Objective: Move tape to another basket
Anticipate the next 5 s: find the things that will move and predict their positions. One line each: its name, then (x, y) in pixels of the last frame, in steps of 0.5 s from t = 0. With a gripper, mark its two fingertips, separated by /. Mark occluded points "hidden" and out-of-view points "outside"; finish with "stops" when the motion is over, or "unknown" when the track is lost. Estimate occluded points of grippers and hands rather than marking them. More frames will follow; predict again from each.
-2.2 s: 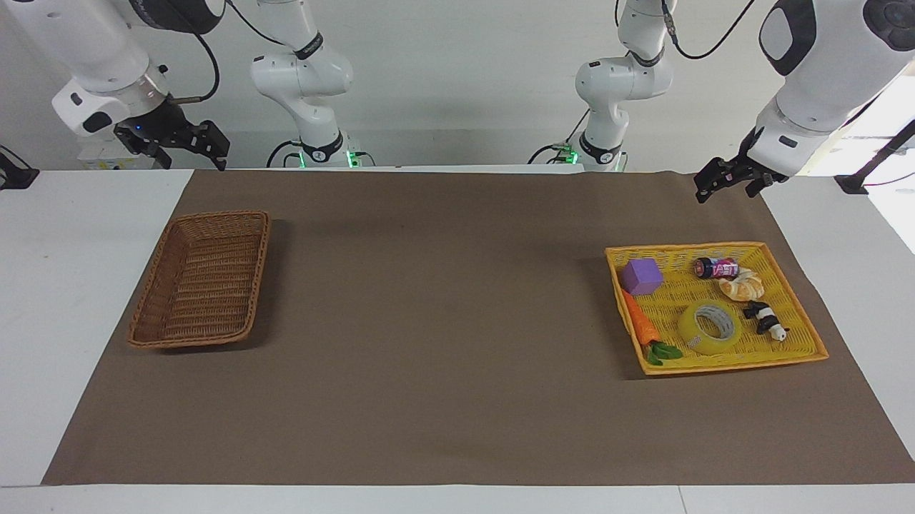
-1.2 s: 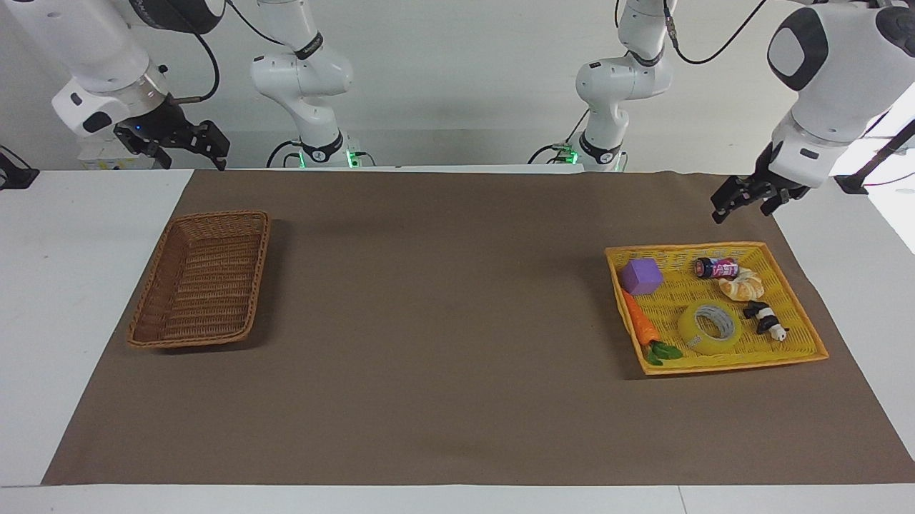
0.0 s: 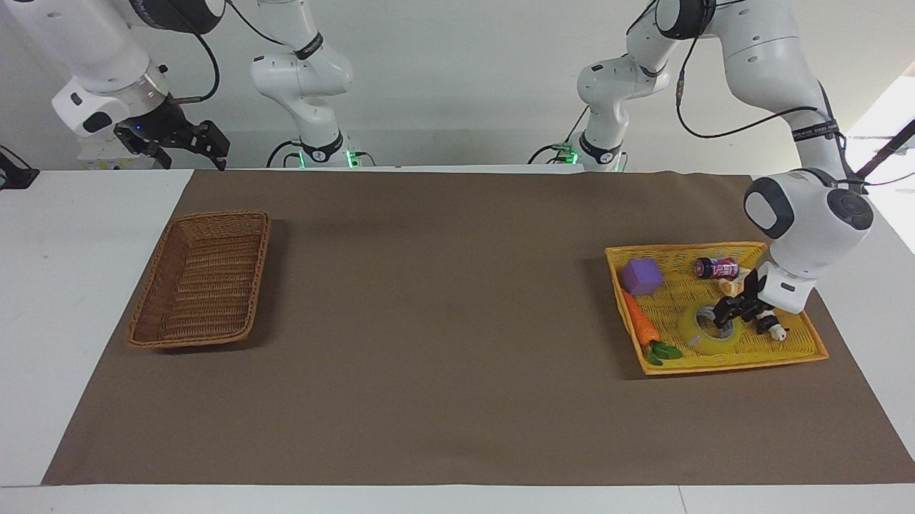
yellow tape roll: (709, 327) (709, 327) (708, 324) (613, 276) (529, 258) (501, 253) stops
robot's left gripper: (721, 325)/(746, 318) (717, 331)/(731, 327) (725, 326)/(733, 325) (622, 278)/(631, 278) (516, 257)/(525, 257) stops
robot's right gripper: (170, 164)/(221, 166) (170, 164)/(221, 166) (170, 164)/(221, 166) (169, 164)/(220, 166) (151, 157)/(200, 161) (216, 177)/(256, 163) (363, 213)/(390, 194) (432, 241)/(452, 225) (447, 250)/(465, 235) (470, 251)/(491, 235) (469, 252)/(488, 238)

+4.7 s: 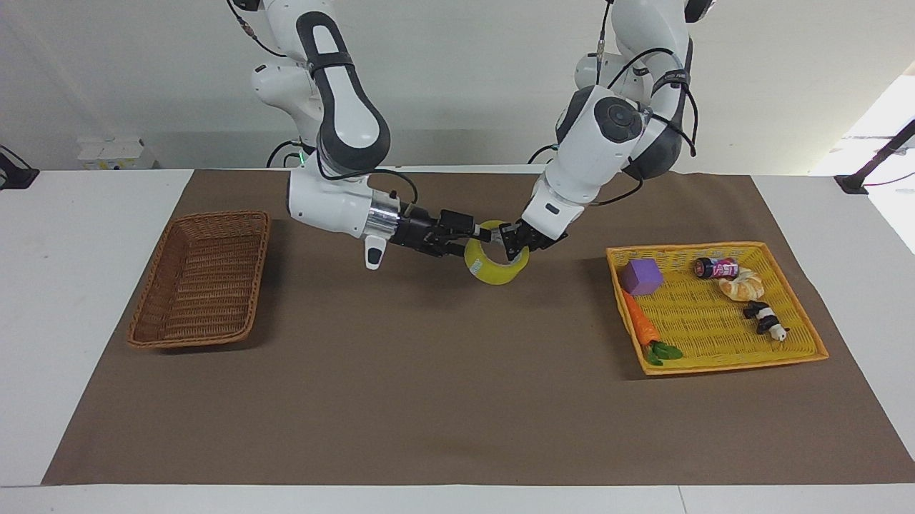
yellow tape roll: (496, 253) (496, 253) (493, 255) (454, 264) (354, 268) (230, 251) (221, 256) (218, 261) (219, 267) (215, 273) (213, 277)
robot's left gripper: (511, 258)/(520, 257) (511, 258)/(520, 257) (509, 255)/(523, 255) (587, 235)/(626, 232) (738, 245)/(780, 243) (736, 244)/(780, 242) (708, 212)/(759, 213) (689, 200)/(740, 201) (685, 196)/(735, 197) (704, 199)/(752, 197) (703, 199)/(752, 197)
robot's right gripper: (468, 252)/(489, 237) (474, 251)/(488, 242) (475, 252)/(487, 243) (465, 256)/(476, 247) (336, 275)/(345, 265) (199, 242)/(207, 229) (193, 256)/(200, 244) (204, 262)/(211, 250) (204, 266)/(212, 254) (188, 276)/(206, 256) (148, 268)/(189, 247)

